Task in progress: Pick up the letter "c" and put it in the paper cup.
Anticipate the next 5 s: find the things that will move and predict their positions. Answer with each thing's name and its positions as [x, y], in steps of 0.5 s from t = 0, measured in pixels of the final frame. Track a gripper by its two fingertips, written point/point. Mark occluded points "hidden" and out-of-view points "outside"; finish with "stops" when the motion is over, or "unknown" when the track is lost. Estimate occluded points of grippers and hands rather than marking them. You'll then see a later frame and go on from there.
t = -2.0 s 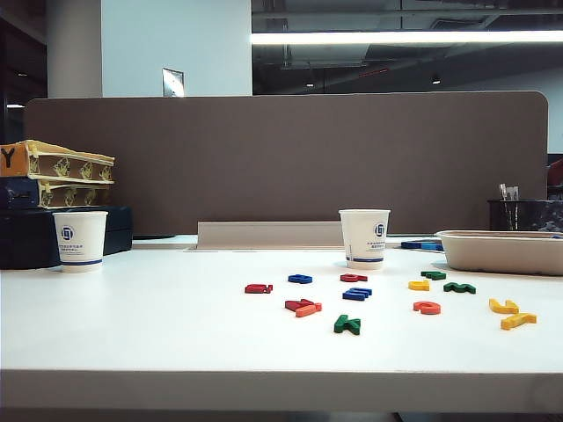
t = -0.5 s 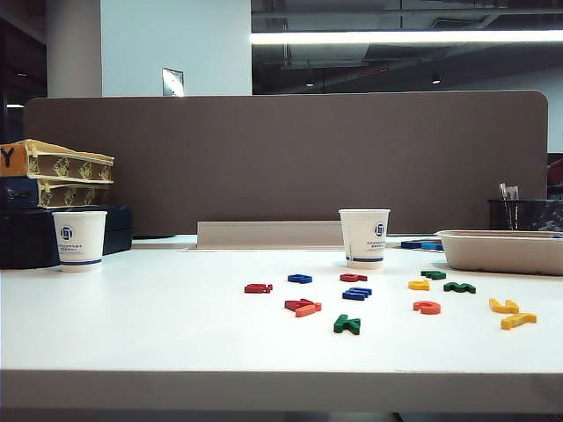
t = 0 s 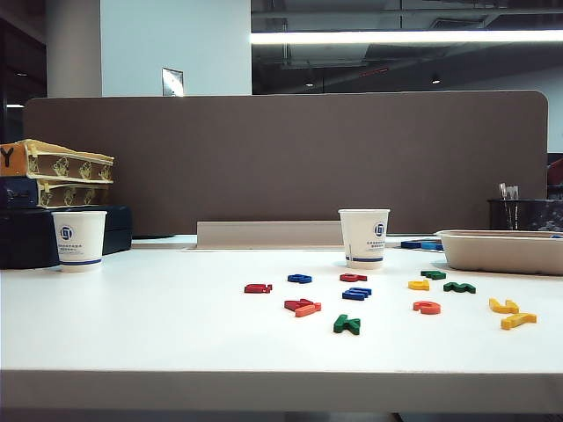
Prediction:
robot's left gripper: outside outside [34, 22]/[38, 19] [118, 128]/[122, 126] [222, 147]/[228, 145] [300, 180]/[316, 179] [353, 218]/[371, 221] [409, 254]/[429, 262] [418, 269]/[440, 278] [417, 305]/[438, 316] [417, 300]/[438, 312]
robot's right gripper: outside outside outside [555, 104]/outside [536, 77]/[553, 82] [528, 51]/[545, 56] [523, 72]/[540, 78] [510, 55]/[527, 60] [505, 56]/[521, 61] [502, 60]/[518, 66] [498, 64]/[515, 69]

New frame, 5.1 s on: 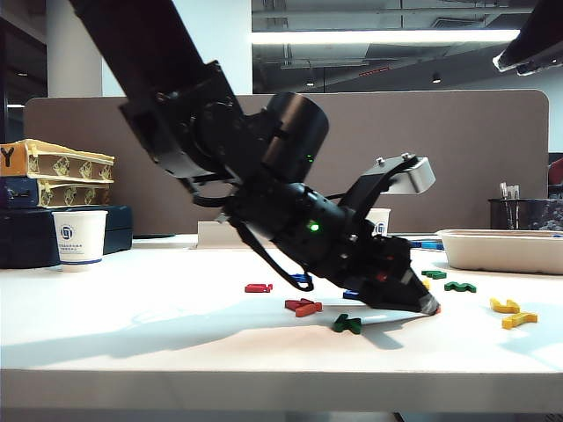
orange letter c: [427, 308] hidden hidden hidden [428, 307] [428, 307] [428, 305] [426, 291] [431, 213] [393, 167] [374, 152]
robot's left gripper: [421, 299]/[443, 310] [433, 302]/[457, 311] [434, 302]/[457, 311] [434, 302]/[456, 311] [436, 303]/[451, 309] [435, 303]/[451, 309] [434, 303]/[449, 309] [430, 296]/[445, 302] [433, 213]/[448, 217] [392, 161]/[404, 164] [373, 144]/[384, 147]

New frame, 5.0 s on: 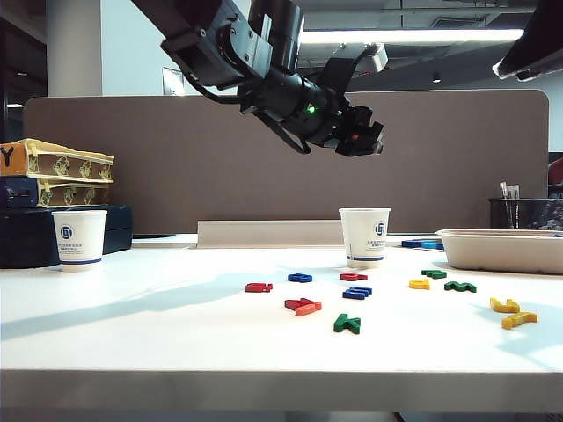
orange letter c: [373, 152] hidden hidden hidden [368, 205] hidden hidden hidden hidden hidden hidden
robot's left gripper: [373, 144]/[384, 147] [357, 178]/[368, 183] [361, 173]/[372, 176] [365, 193]/[376, 196] [364, 193]/[378, 197] [365, 200]/[376, 203] [363, 173]/[375, 175] [341, 120]/[351, 121] [287, 25]/[291, 24] outside outside
robot's right gripper: [499, 73]/[516, 77] [500, 83]/[517, 86] [494, 98]/[511, 101] [494, 98]/[511, 102] [494, 98]/[511, 102] [494, 98]/[511, 102] [494, 98]/[511, 101] [508, 58]/[526, 61] outside outside outside

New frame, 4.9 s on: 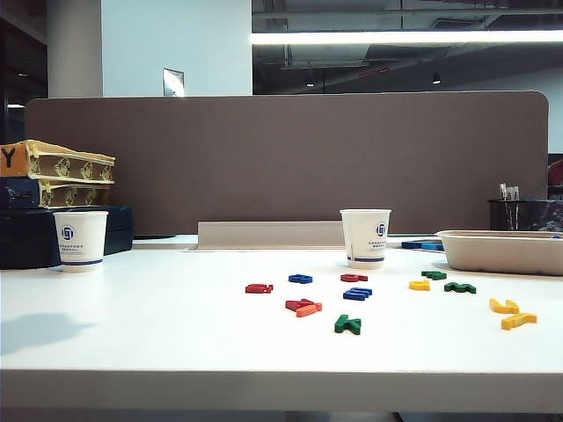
robot's left gripper: outside [75, 23]/[76, 22] [89, 59]/[90, 58] [102, 23]/[104, 23] [61, 70]/[63, 70] [53, 134]/[55, 134] [21, 180]/[23, 180] [0, 201]/[3, 201] outside outside outside

